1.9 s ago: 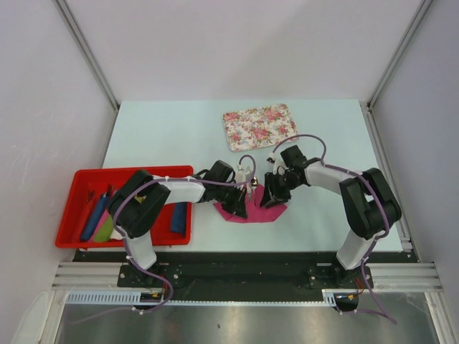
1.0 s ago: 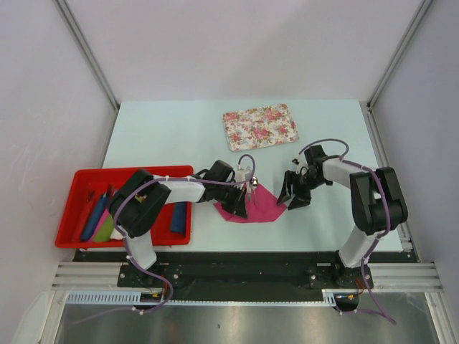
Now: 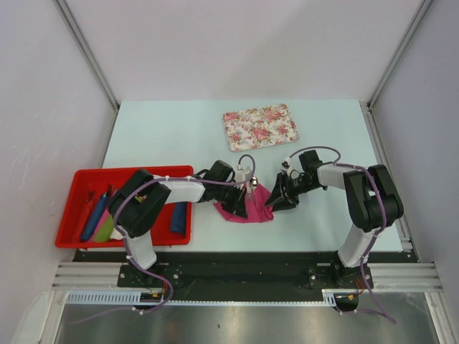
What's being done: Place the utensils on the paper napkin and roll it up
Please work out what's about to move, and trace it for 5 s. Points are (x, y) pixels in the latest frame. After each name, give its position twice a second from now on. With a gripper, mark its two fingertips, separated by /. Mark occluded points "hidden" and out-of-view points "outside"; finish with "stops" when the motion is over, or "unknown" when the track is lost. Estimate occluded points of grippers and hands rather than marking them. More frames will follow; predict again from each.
robot's left gripper: (247, 216)/(247, 216) (247, 216)/(247, 216) (247, 216)/(247, 216) (247, 215)/(247, 215) (247, 214)/(247, 214) (246, 213)/(246, 213) (241, 208)/(241, 209) (230, 197)/(231, 197) (232, 196)/(237, 196) (233, 202)/(238, 202) (235, 202)/(240, 202)
robot's right gripper: (265, 205)/(271, 210) (264, 212)/(271, 217) (267, 200)/(271, 203) (258, 205)/(263, 208) (255, 207)/(257, 208) (256, 204)/(256, 204) (247, 207)/(247, 207) (244, 206)/(245, 207) (239, 202)/(244, 206) stops

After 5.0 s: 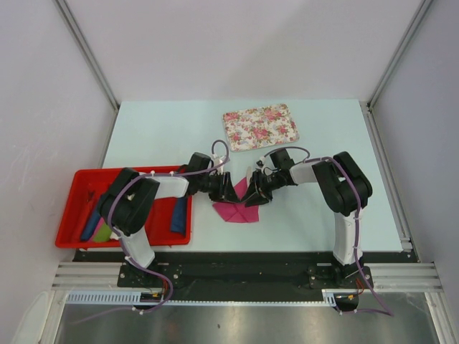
robot's left gripper: (235, 202)/(240, 202) (235, 204)/(239, 204) (238, 205)/(238, 205) (236, 204)/(236, 204) (235, 202)/(235, 202) (234, 203)/(234, 203) (236, 205)/(236, 205) (236, 205)/(236, 205) (236, 205)/(236, 205) (232, 206)/(236, 206) (245, 205)/(247, 206)
robot's right gripper: (241, 202)/(245, 205) (241, 202)/(245, 205) (241, 201)/(245, 205) (245, 192)/(248, 195) (249, 202)/(250, 202) (245, 200)/(246, 200) stops

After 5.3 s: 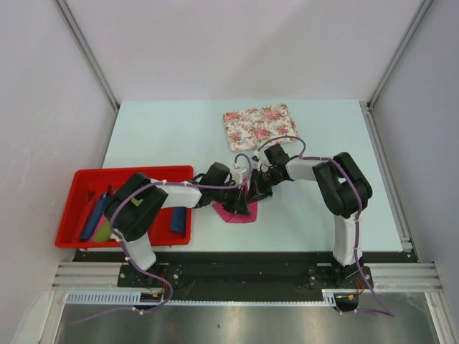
pink paper napkin: (238, 204) (238, 204) (238, 204) (238, 204) (238, 204) (238, 204) (240, 203) (244, 202) (248, 201) (245, 202) (240, 203)
robot's left gripper: (249, 213)/(249, 213) (250, 214)/(250, 214) (250, 214)/(250, 214) (239, 208)/(246, 211) (212, 201)/(225, 202) (210, 207)/(223, 206) (218, 208)/(221, 208) (239, 202)/(239, 202) (253, 207)/(254, 207) (228, 205)/(242, 204) (225, 204)/(238, 202)
robot's right gripper: (245, 203)/(245, 203) (244, 197)/(245, 197) (247, 191)/(248, 191) (246, 198)/(246, 198) stops

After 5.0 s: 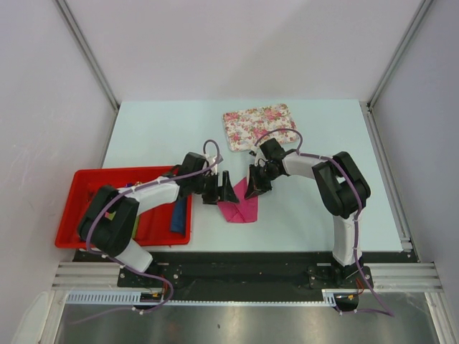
pink paper napkin: (240, 203) (243, 202) (247, 202) (248, 202) (248, 202) (249, 202) (250, 203) (252, 203) stops
robot's left gripper: (225, 203)/(238, 201) (232, 206)/(232, 206) (249, 207)/(249, 207) (248, 211)/(248, 211) (248, 210)/(248, 210) (249, 210)/(249, 210) (259, 205)/(259, 205) (260, 210)/(260, 210) (259, 210)/(264, 210) (259, 209)/(265, 209) (256, 205)/(263, 206)
robot's right gripper: (246, 198)/(246, 198) (245, 198)/(245, 198) (245, 198)/(245, 198) (245, 198)/(245, 198) (250, 191)/(251, 191) (251, 196)/(251, 196) (251, 197)/(251, 197) (252, 197)/(252, 197) (260, 187)/(265, 190) (258, 192)/(262, 194) (261, 197)/(261, 197)

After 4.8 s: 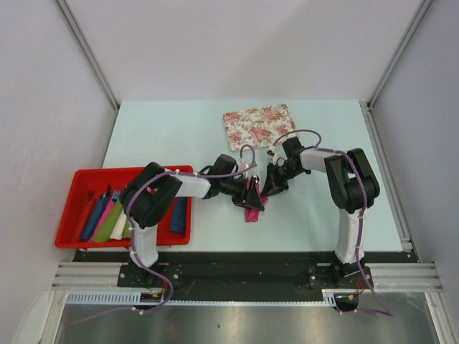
robot's left gripper: (257, 208)/(264, 208) (250, 189)/(252, 189) (258, 214)/(258, 214) (257, 219)/(261, 220) (252, 205)/(256, 205) (257, 204)/(259, 204) stops
robot's right gripper: (262, 196)/(262, 196) (262, 197)/(262, 197) (261, 197)/(261, 197) (261, 197)/(261, 197) (261, 197)/(261, 197) (261, 197)/(261, 197) (261, 190)/(267, 193) (259, 194)/(265, 194) (262, 209)/(269, 213) (269, 210)/(269, 210) (272, 207)/(274, 208)

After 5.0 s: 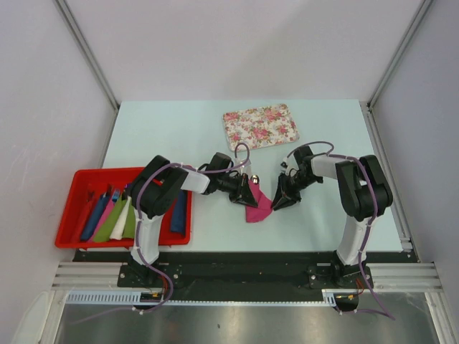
pink paper napkin: (257, 204) (257, 204) (257, 204) (257, 204) (257, 204) (257, 204) (257, 204) (257, 203) (256, 202) (255, 197) (256, 188)
silver table knife: (249, 191) (249, 191) (249, 191) (249, 191) (249, 191) (249, 191) (249, 191) (249, 191) (248, 191) (248, 186) (247, 176)
robot's left gripper: (257, 205)/(257, 205) (257, 205)/(257, 205) (256, 205)/(257, 205) (260, 210)/(261, 210) (258, 216)/(259, 216) (258, 216)/(259, 216) (258, 215)/(259, 215) (258, 215)/(258, 215) (238, 168)/(248, 169) (214, 141)/(230, 146) (210, 136)/(225, 143)
robot's right gripper: (272, 207)/(274, 208) (264, 191)/(265, 191) (260, 199)/(260, 199) (260, 200)/(260, 200) (257, 196)/(261, 197) (255, 184)/(261, 186) (253, 188)/(260, 190) (256, 191)/(256, 191) (254, 188)/(254, 188) (252, 182)/(252, 182) (249, 167)/(249, 167)

